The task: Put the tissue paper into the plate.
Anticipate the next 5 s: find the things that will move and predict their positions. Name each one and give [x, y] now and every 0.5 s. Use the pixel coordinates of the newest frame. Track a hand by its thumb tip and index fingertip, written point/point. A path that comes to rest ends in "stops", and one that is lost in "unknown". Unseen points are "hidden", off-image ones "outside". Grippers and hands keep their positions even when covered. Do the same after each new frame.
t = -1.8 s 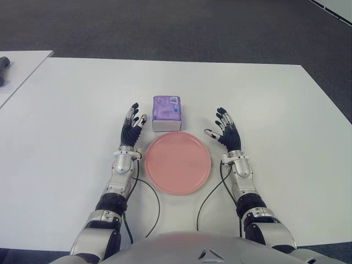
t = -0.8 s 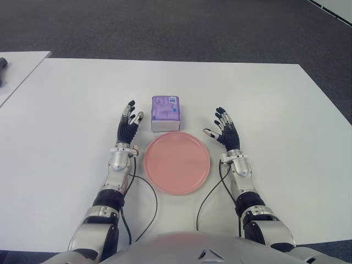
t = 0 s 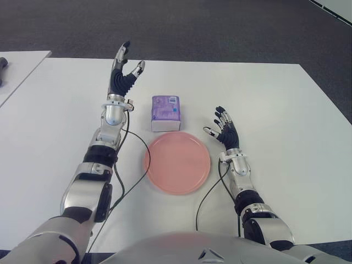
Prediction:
purple tissue pack: [167, 113] [167, 113] [167, 113] [167, 113] [166, 114] [164, 115] [159, 116] [150, 118] [139, 122] [134, 123] [132, 124]
left robot hand: [143, 62]/[129, 42] [164, 75]/[154, 53] [184, 89]/[179, 65] [187, 113]/[186, 90] [185, 120]/[185, 99] [182, 124]/[183, 102] [177, 126]/[178, 103] [168, 127]/[168, 104] [157, 130]/[156, 106] [153, 131]/[152, 107] [151, 130]/[149, 106]

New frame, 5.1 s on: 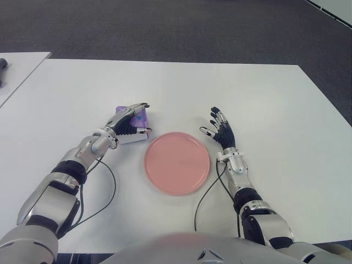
left robot hand: [151, 130]/[149, 106] [140, 114]/[138, 87] [138, 104]/[136, 68] [136, 109]/[138, 75] [136, 115]/[139, 85] [137, 126]/[143, 98] [136, 135]/[143, 109] [135, 138]/[143, 113] [135, 140]/[142, 115] [134, 136]/[139, 110] [134, 139]/[138, 112]

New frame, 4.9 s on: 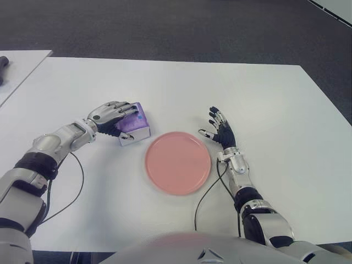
purple tissue pack: [132, 124] [132, 123] [133, 122] [134, 121] [135, 121] [137, 120] [137, 119] [137, 119] [138, 121] stops
left robot hand: [134, 139]/[137, 112] [135, 140]/[138, 111] [137, 140]/[139, 111] [139, 140]/[141, 112] [140, 140]/[143, 112] [142, 139]/[145, 111] [143, 138]/[145, 110] [144, 137]/[144, 110] [147, 137]/[145, 112] [149, 136]/[147, 113] [151, 136]/[148, 113]

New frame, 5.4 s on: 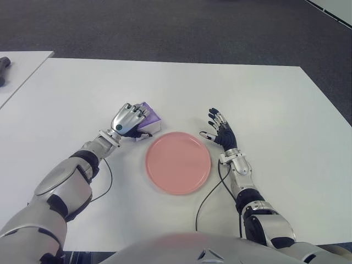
purple tissue pack: [141, 121] [144, 103] [146, 85] [149, 67] [169, 104] [170, 135] [169, 149] [169, 150] stops
left robot hand: [152, 135]/[149, 112] [155, 119]/[151, 92] [159, 102]/[153, 71] [163, 86]/[156, 51] [179, 125]/[181, 93] [178, 155]/[185, 127] [176, 170]/[186, 145] [175, 173]/[185, 149] [174, 173]/[185, 150] [176, 175]/[190, 145] [178, 176]/[195, 141]

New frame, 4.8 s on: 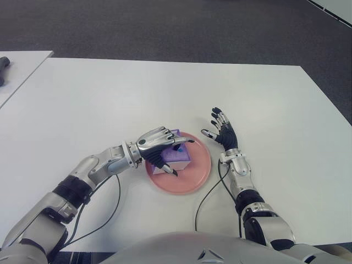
left robot hand: [177, 175]/[194, 141] [179, 176]/[195, 140] [177, 169]/[193, 132] [172, 147]/[185, 111] [153, 107]/[171, 72] [118, 63]/[151, 45] [98, 48]/[132, 39] [108, 57]/[126, 50] [140, 84]/[133, 69] [141, 91]/[129, 77] [140, 95]/[128, 81]

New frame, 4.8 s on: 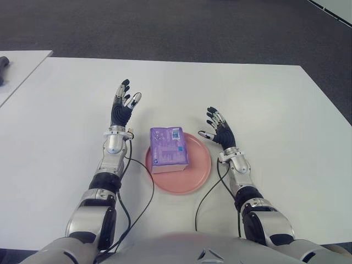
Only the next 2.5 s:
left robot hand: [140, 94]/[128, 80] [141, 98]/[128, 82] [142, 103]/[129, 88] [144, 109]/[131, 95] [148, 116]/[137, 103] [151, 120]/[141, 109]
right robot hand: [199, 133]/[211, 107] [198, 133]/[210, 108] [199, 133]/[211, 108] [201, 133]/[212, 107] [204, 131]/[216, 108] [206, 130]/[219, 108]

